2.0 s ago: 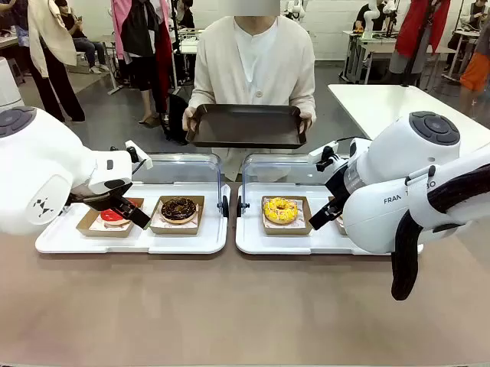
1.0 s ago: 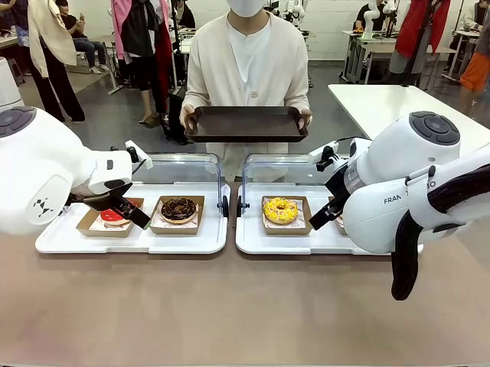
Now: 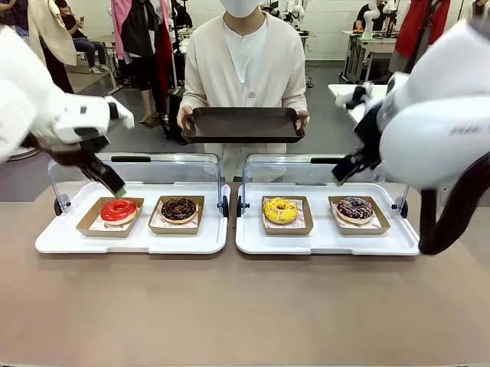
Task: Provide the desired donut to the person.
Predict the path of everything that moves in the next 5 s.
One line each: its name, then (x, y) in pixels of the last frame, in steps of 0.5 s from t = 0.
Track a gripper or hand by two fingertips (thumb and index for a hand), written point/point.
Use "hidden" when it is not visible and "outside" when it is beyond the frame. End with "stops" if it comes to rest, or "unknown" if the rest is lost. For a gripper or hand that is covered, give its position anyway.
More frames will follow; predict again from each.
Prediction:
black serving tray: (243, 125) (244, 124) (245, 124) (245, 124) (245, 124) (246, 124) (245, 124) (244, 121) (245, 118) stops
hand on the left: (189, 111)/(189, 127) (190, 111)/(189, 126) (191, 110)/(190, 125) (192, 110)/(191, 125) (192, 111)/(191, 125) (192, 112)/(191, 125) (193, 112)/(191, 125) (192, 110)/(189, 123) (172, 99)/(169, 113) (128, 94)/(127, 115) (87, 107)/(96, 140)
hand on the right: (299, 113)/(298, 128) (300, 113)/(298, 127) (301, 112)/(299, 126) (302, 112)/(300, 127) (302, 112)/(300, 127) (302, 112)/(300, 127) (302, 112)/(300, 126) (301, 110)/(300, 124) (300, 107)/(300, 121) (300, 105)/(300, 119) (299, 102)/(301, 117)
robot's left gripper: (120, 195)/(95, 177) (104, 143)/(75, 124) (105, 148)/(77, 130) (90, 141)/(79, 130) (19, 125)/(29, 114) outside outside stops
robot's right gripper: (369, 167)/(337, 181) (382, 135)/(346, 151) (383, 133)/(347, 149) (399, 123)/(381, 125) (481, 116)/outside outside outside stops

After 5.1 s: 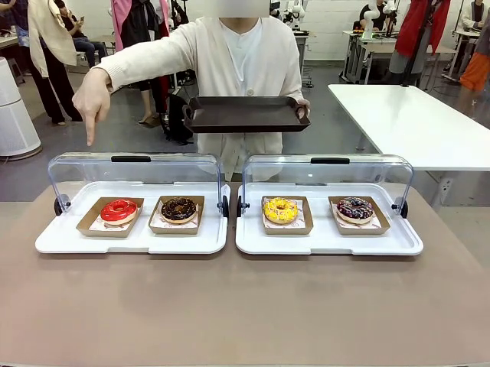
robot's left gripper: outside outside outside outside/(26, 179) (36, 232)/(63, 208) (41, 234)/(67, 210) (42, 235)/(67, 212) (54, 242)/(77, 219) (69, 245)/(89, 221) (74, 243)/(92, 219) (84, 236)/(86, 232)

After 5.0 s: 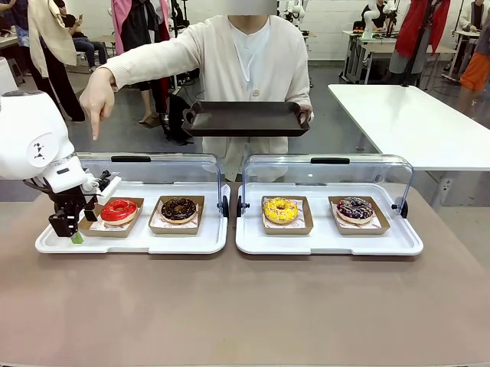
red glazed donut in a cardboard box: (111, 216) (111, 217) (111, 218) (108, 216) (90, 202) (76, 163) (78, 133) (79, 135) (80, 135) (83, 131) (91, 123)
black serving tray: (246, 119) (246, 119) (246, 120) (247, 120) (247, 122) (244, 124) (243, 124) (243, 125) (239, 132) (232, 139) (231, 140)
hand on the left: (86, 110)/(95, 140) (87, 110)/(96, 140) (87, 109)/(95, 138) (88, 108)/(97, 137) (93, 108)/(101, 132) (176, 119)/(175, 133) (187, 112)/(185, 126) (180, 111)/(179, 127) (168, 116)/(166, 133) (159, 120)/(158, 138) (156, 119)/(156, 138)
hand on the right: (302, 107)/(302, 121) (302, 107)/(302, 121) (302, 107)/(303, 121) (303, 107)/(303, 121) (303, 109)/(304, 122) (302, 111)/(303, 125) (300, 113)/(300, 128) (308, 111)/(307, 128) (313, 116)/(311, 136) (312, 120)/(309, 144) (309, 120)/(308, 144)
robot's left gripper: (84, 236)/(86, 232) (86, 234)/(87, 233) (88, 236)/(88, 235) (86, 236)/(87, 235) (60, 213)/(61, 213) (36, 176)/(36, 175) (39, 139)/(39, 139) (40, 140)/(40, 140) stops

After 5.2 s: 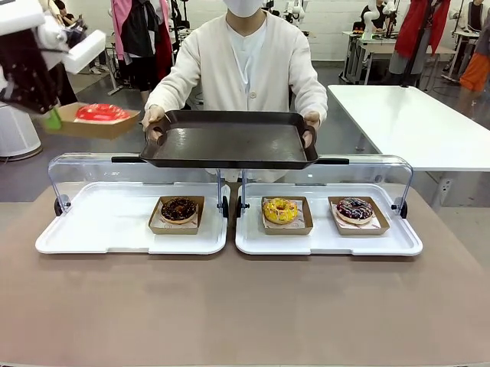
red glazed donut in a cardboard box: (94, 119) (147, 90) (164, 103) (180, 116) (180, 122) (183, 126) (182, 128) (181, 129) (178, 129) (176, 129) (178, 123)
black serving tray: (230, 140) (230, 138) (228, 137) (227, 135) (226, 135) (227, 136) (227, 135) (227, 135) (224, 135) (222, 134) (222, 128)
hand on the left: (155, 119)/(155, 138) (154, 118)/(154, 137) (153, 117)/(153, 137) (151, 116)/(152, 136) (150, 117)/(152, 137) (151, 119)/(152, 138) (153, 117)/(153, 136) (154, 115)/(154, 135) (150, 115)/(150, 134) (147, 115)/(148, 133) (149, 109)/(150, 126)
hand on the right: (309, 120)/(307, 144) (308, 119)/(307, 143) (308, 117)/(305, 142) (307, 115)/(304, 141) (306, 115)/(303, 140) (306, 115)/(303, 141) (306, 115)/(302, 140) (305, 114)/(302, 139) (302, 115)/(299, 138) (300, 115)/(297, 137) (299, 110)/(296, 132)
robot's left gripper: (55, 126)/(55, 126) (126, 92)/(126, 92) (151, 104)/(152, 103) (155, 119)/(155, 118) (156, 126)/(156, 126) (154, 135)/(164, 122) (152, 133)/(165, 117) (150, 133)/(164, 116) (141, 132)/(159, 115) (76, 152)/(104, 129) (28, 180)/(61, 152)

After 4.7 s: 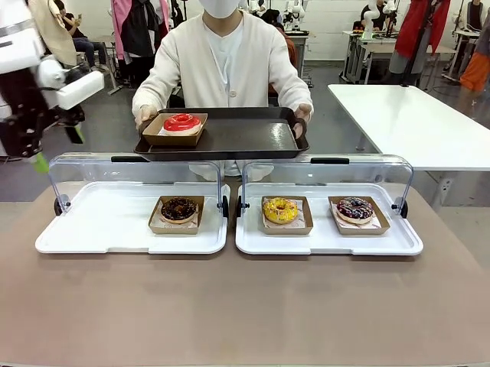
red glazed donut in a cardboard box: (176, 129) (180, 119) (197, 124) (204, 124) (204, 123) (204, 124) (204, 125) (204, 124) (201, 122) (204, 118) (204, 116)
black serving tray: (222, 134) (223, 125) (235, 128) (239, 129) (238, 127) (238, 128) (238, 129) (237, 128) (235, 125) (237, 122) (239, 120)
hand on the left: (146, 115)/(147, 133) (151, 106)/(152, 122) (173, 113)/(172, 126) (182, 115)/(181, 127) (183, 114)/(181, 126) (183, 115)/(181, 127) (183, 115)/(181, 128) (182, 115)/(180, 128) (181, 112)/(178, 125) (183, 109)/(181, 122) (183, 109)/(181, 121)
hand on the right: (300, 115)/(297, 136) (298, 107)/(296, 128) (298, 115)/(297, 132) (298, 117)/(297, 132) (297, 116)/(295, 131) (297, 116)/(294, 132) (296, 116)/(294, 132) (305, 109)/(305, 125) (328, 92)/(334, 106) (365, 113)/(376, 122) (355, 122)/(366, 146)
robot's left gripper: (49, 168)/(81, 143) (26, 182)/(59, 154) (29, 182)/(63, 153) (29, 182)/(62, 153) (12, 178)/(39, 148) outside/(2, 145) outside outside outside stops

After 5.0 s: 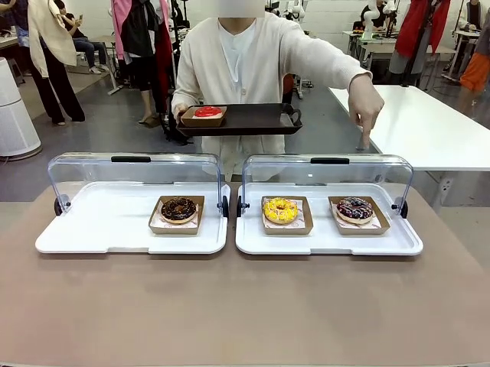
red glazed donut in a cardboard box: (204, 116) (199, 118) (194, 119) (194, 119) (194, 119) (199, 119) stops
black serving tray: (239, 120) (234, 121) (228, 122) (229, 123) (229, 124) (233, 124) (237, 124) stops
hand on the left: (183, 109)/(181, 121) (178, 110)/(176, 122) (172, 112)/(170, 124) (173, 112)/(170, 124) (173, 112)/(171, 125) (178, 111)/(176, 124) (182, 110)/(180, 123) stops
robot's right gripper: outside outside outside (428, 172)/(457, 191) (400, 183)/(421, 211) (399, 185)/(419, 213) (398, 185)/(417, 214) (397, 213)/(411, 242) (391, 210)/(401, 235) (388, 210)/(396, 233) (385, 213)/(394, 237)

